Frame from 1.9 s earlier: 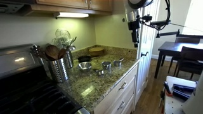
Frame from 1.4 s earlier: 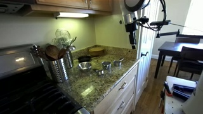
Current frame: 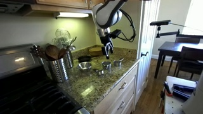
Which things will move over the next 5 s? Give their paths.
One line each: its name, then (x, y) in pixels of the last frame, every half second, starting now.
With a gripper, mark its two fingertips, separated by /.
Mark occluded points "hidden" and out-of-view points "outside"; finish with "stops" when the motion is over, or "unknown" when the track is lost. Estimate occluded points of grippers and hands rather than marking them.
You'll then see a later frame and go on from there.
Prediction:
small steel measuring cup: (100, 72) (100, 72) (100, 72) (100, 72) (100, 72) (100, 72) (101, 72) (101, 71) (102, 67) (106, 64) (111, 61)
gripper: (112, 53)/(108, 58) (106, 58)/(101, 62) (101, 63)/(96, 68) (100, 67)/(95, 72) (101, 68)/(97, 74) (102, 69)/(97, 74) (103, 69)/(99, 74) (103, 70)/(100, 74) (103, 66)/(100, 69) (105, 60)/(102, 64) (112, 56)/(109, 59)

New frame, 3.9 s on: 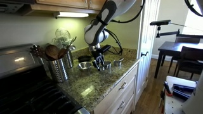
small steel measuring cup: (101, 68) (106, 64) (110, 61) (114, 58) (117, 59) (118, 60) (117, 60) (117, 61) stops
gripper: (103, 67)/(100, 70) (104, 61)/(101, 64) (111, 56)/(108, 59) (117, 57)/(113, 60) (121, 58)/(117, 61) (121, 59)/(117, 62) (120, 59)/(116, 62) (120, 58)/(115, 62) (120, 58)/(114, 62) (120, 57)/(115, 62) (118, 57)/(114, 61)

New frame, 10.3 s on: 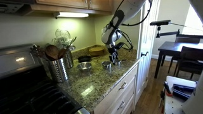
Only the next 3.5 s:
small steel measuring cup: (117, 62) (117, 61) (116, 60) (115, 58) (111, 55) (107, 58) (106, 60) (106, 63)
medium steel measuring cup: (118, 63) (117, 62) (117, 61) (115, 59) (112, 56) (108, 59) (107, 61) (107, 63)
gripper: (117, 60)/(115, 64) (118, 61)/(115, 64) (118, 61)/(115, 64) (116, 56)/(113, 59) (111, 54)/(109, 57) (107, 57)/(105, 60) (107, 60)/(105, 63) (108, 61)/(106, 65)

